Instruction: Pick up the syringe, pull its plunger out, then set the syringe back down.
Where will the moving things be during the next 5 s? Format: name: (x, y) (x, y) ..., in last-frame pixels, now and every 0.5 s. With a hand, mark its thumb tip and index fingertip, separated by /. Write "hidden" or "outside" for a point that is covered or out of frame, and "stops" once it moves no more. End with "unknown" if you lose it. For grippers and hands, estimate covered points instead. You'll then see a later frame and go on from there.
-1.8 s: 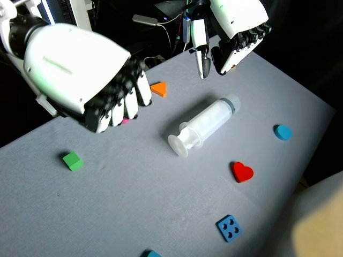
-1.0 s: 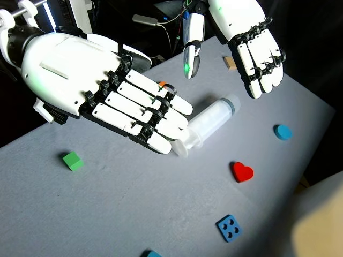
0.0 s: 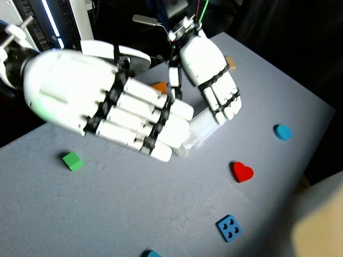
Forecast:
large translucent plastic syringe: (204, 125) (204, 125) (204, 125) (204, 125) (204, 125) (203, 125) (201, 123) (196, 119) (191, 115) (194, 114) (199, 113)
left robot hand: (150, 62)/(192, 114) (149, 60)/(193, 112) (149, 60)/(193, 112) (149, 60)/(193, 113) (150, 61)/(193, 113) (150, 62)/(192, 114) (150, 62)/(192, 114) (150, 62)/(192, 114) (150, 58)/(193, 114) (148, 65)/(189, 133) (139, 89)/(181, 152)
right robot hand: (178, 105)/(222, 124) (178, 110)/(221, 128) (181, 116)/(220, 136) (183, 120)/(220, 142) (185, 121)/(219, 145) (185, 122)/(219, 147) (185, 121)/(214, 145) (184, 120)/(204, 142) (179, 118)/(192, 142) (178, 116)/(189, 145) (181, 115)/(193, 146)

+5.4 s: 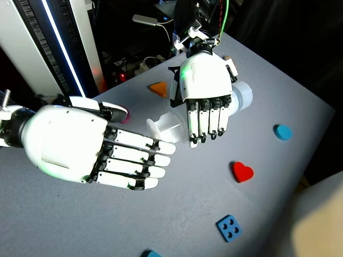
large translucent plastic syringe: (200, 112) (203, 112) (206, 112) (208, 112) (210, 112) (212, 112) (213, 112) (213, 112) (212, 111) stops
left robot hand: (128, 114)/(175, 149) (136, 114)/(184, 151) (145, 114)/(192, 152) (151, 116)/(199, 150) (156, 118)/(205, 149) (159, 119)/(208, 149) (160, 119)/(208, 150) (162, 120)/(206, 148) (161, 119)/(197, 144) (159, 117)/(191, 141) (156, 118)/(187, 141)
right robot hand: (182, 115)/(193, 147) (185, 115)/(197, 148) (187, 115)/(200, 148) (191, 115)/(204, 148) (193, 115)/(207, 148) (194, 115)/(209, 148) (195, 115)/(211, 148) (196, 115)/(211, 148) (194, 114)/(208, 147) stops

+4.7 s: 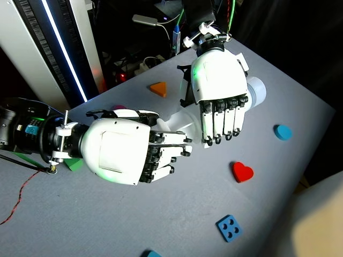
large translucent plastic syringe: (212, 110) (209, 111) (206, 113) (203, 115) (199, 117) (196, 120) (195, 121) (195, 121) (194, 122) (199, 127) (196, 124)
left robot hand: (159, 117)/(191, 140) (153, 119)/(185, 142) (147, 122)/(178, 145) (141, 127)/(172, 150) (135, 132)/(165, 155) (128, 138)/(158, 162) (125, 141)/(155, 166) (123, 142)/(154, 168) (122, 144)/(153, 170) (126, 157)/(170, 204) (134, 107)/(184, 178)
right robot hand: (193, 113)/(206, 147) (192, 113)/(205, 148) (192, 112)/(204, 148) (193, 112)/(206, 148) (195, 112)/(208, 147) (197, 112)/(212, 147) (198, 111)/(215, 146) (200, 111)/(217, 146) (200, 111)/(217, 146) (203, 111)/(220, 144) (198, 111)/(213, 144)

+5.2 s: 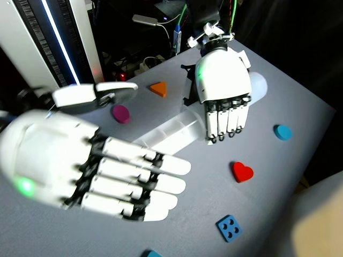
large translucent plastic syringe: (195, 123) (189, 129) (188, 135) (187, 137) (186, 139) (185, 141) (180, 145) (175, 149) (172, 151) stops
left robot hand: (137, 88)/(190, 168) (141, 91)/(182, 154) (145, 72)/(186, 122) (143, 71)/(185, 118) (141, 69)/(184, 115) (139, 68)/(183, 111) (139, 69)/(183, 112) stops
right robot hand: (196, 111)/(210, 144) (191, 116)/(202, 147) (191, 126)/(201, 155) (190, 129)/(200, 157) (189, 131)/(198, 158) (188, 134)/(197, 160) (184, 136)/(190, 164) (180, 135)/(187, 171) (176, 130)/(192, 174) (176, 127)/(212, 170) (181, 124)/(235, 159)

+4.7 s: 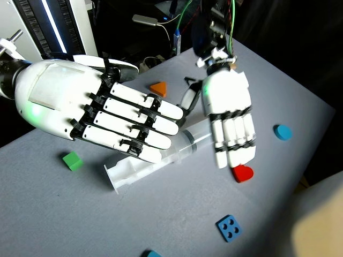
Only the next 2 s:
left robot hand: (138, 71)/(182, 114) (138, 71)/(182, 114) (137, 90)/(151, 125) (136, 101)/(140, 114) (137, 99)/(137, 111)
right robot hand: (177, 127)/(222, 168) (184, 122)/(244, 153) (197, 119)/(228, 133) (210, 114)/(225, 110) (214, 112)/(227, 108)

